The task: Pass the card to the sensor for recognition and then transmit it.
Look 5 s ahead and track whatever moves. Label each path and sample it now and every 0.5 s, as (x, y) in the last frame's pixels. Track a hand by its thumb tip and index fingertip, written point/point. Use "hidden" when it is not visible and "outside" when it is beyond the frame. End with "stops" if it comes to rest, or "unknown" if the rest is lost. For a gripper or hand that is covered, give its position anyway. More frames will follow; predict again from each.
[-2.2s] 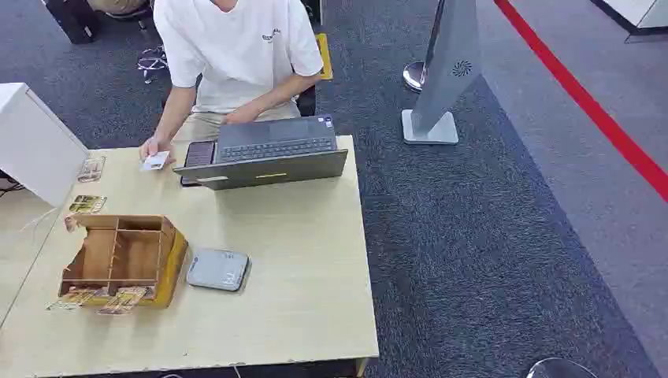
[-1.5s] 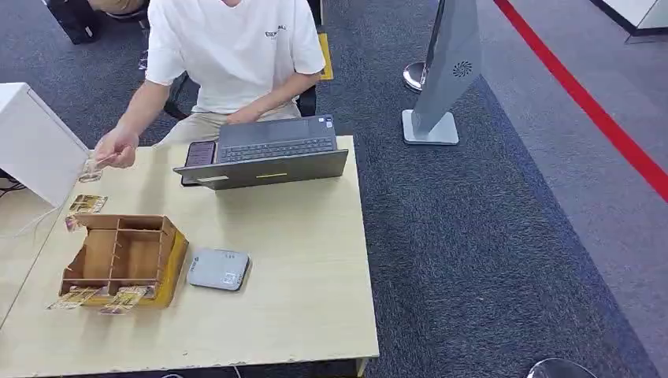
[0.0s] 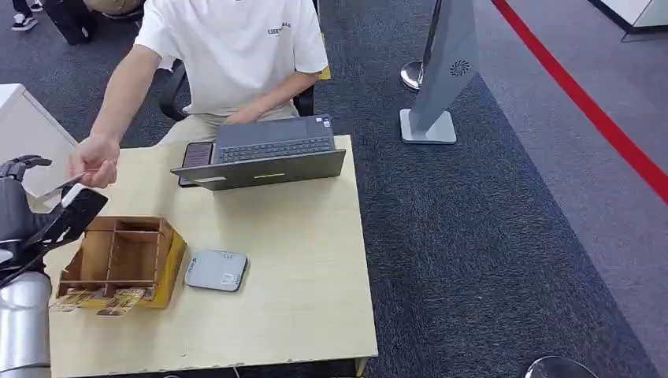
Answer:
white card: (61, 188) (42, 149) (83, 146) (188, 206) (193, 225) (199, 245) (197, 245) (185, 215) (169, 183) (144, 141) (118, 99)
human hand on the left: (78, 174)/(72, 179) (60, 144)/(57, 155) (166, 151)/(179, 158) (172, 152)/(185, 160) (172, 152)/(185, 160) (171, 151)/(185, 161) (170, 151)/(183, 161) (166, 151)/(179, 160) (158, 146)/(169, 154) (137, 117)/(137, 125) (115, 88)/(105, 96)
robot hand: (65, 192)/(51, 162) (38, 156)/(34, 145) (74, 156)/(72, 145) (181, 214)/(182, 206) (185, 233)/(186, 223) (190, 251)/(190, 240) (188, 251)/(188, 240) (175, 224)/(175, 213) (160, 193)/(160, 183) (136, 152)/(134, 140) (111, 112)/(108, 98)

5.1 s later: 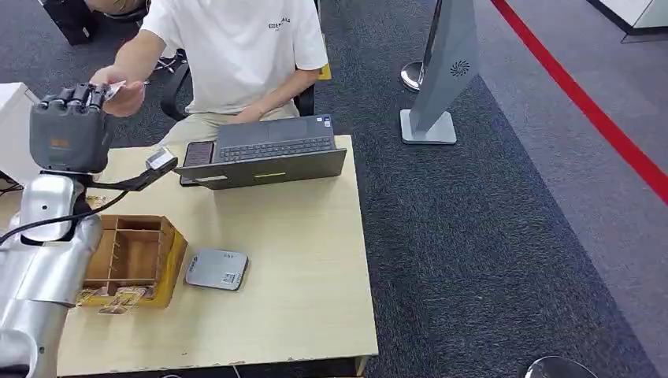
white card: (113, 91) (143, 139) (156, 166) (154, 176) stops
human hand on the left: (111, 82)/(98, 90) (140, 130)/(129, 138) (155, 159)/(144, 165) (152, 170)/(141, 174) (153, 164)/(145, 169) (161, 159)/(156, 164) (171, 159)/(168, 165) (177, 159)/(175, 165) stops
robot hand: (106, 103)/(103, 90) (173, 178)/(176, 141) (207, 223)/(212, 179) (220, 280)/(221, 237) (186, 321)/(184, 275) (154, 330)/(149, 280) (142, 330)/(135, 280) (133, 328)/(125, 282) (127, 321)/(121, 289) (122, 313)/(117, 296) (130, 313)/(127, 304)

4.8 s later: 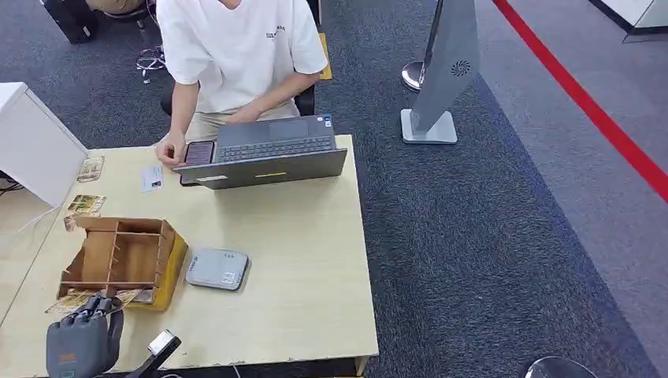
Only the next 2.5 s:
yellow patterned card: (119, 301) (153, 305) (188, 309) (176, 275) (111, 122) (112, 134)
human hand on the left: (176, 159)/(175, 165) (171, 156)/(172, 163) (165, 154)/(169, 161) (140, 132)/(145, 140) (111, 110)/(97, 112) (107, 125)/(110, 137)
robot hand: (119, 309)/(115, 300) (148, 319)/(145, 310) (176, 329)/(175, 320) (167, 295)/(166, 285) (112, 133)/(110, 122) (114, 142)/(111, 132)

